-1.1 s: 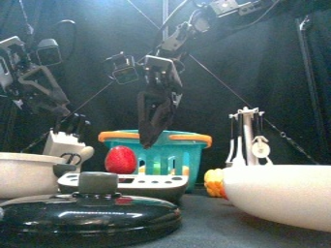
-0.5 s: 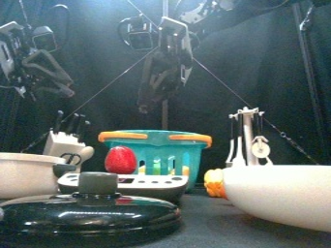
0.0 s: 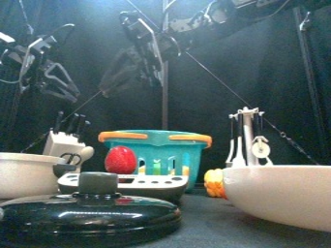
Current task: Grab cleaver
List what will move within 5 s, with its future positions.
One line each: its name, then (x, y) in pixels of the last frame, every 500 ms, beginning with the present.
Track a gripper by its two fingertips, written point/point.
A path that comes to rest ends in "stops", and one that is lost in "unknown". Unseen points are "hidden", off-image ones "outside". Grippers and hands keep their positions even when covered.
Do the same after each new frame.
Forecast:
left gripper: (79, 94)/(76, 101) (62, 112)/(55, 116) (56, 115)/(49, 122) (55, 117)/(48, 122) (55, 118)/(48, 123) (54, 119)/(47, 123) stops
right gripper: (101, 90)/(105, 96) (56, 76)/(63, 84) (49, 89)/(57, 96) (57, 102)/(66, 108) (55, 112)/(65, 117) (53, 113)/(64, 117) (53, 117)/(63, 121) (54, 124)/(64, 126) (55, 125)/(64, 127) stops

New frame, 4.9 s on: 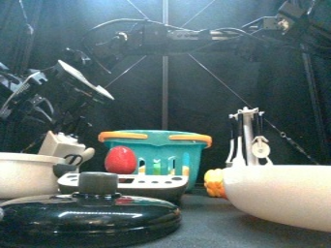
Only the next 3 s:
toy cleaver with black handle: (61, 134) (60, 134) (60, 134) (60, 134) (61, 132) (63, 126) (65, 123)
right gripper: (56, 127)/(64, 128) (56, 127)/(62, 128) (57, 126)/(62, 128) (58, 126)/(62, 128) (59, 123)/(63, 124) (61, 115)/(65, 117) (62, 110)/(66, 112)

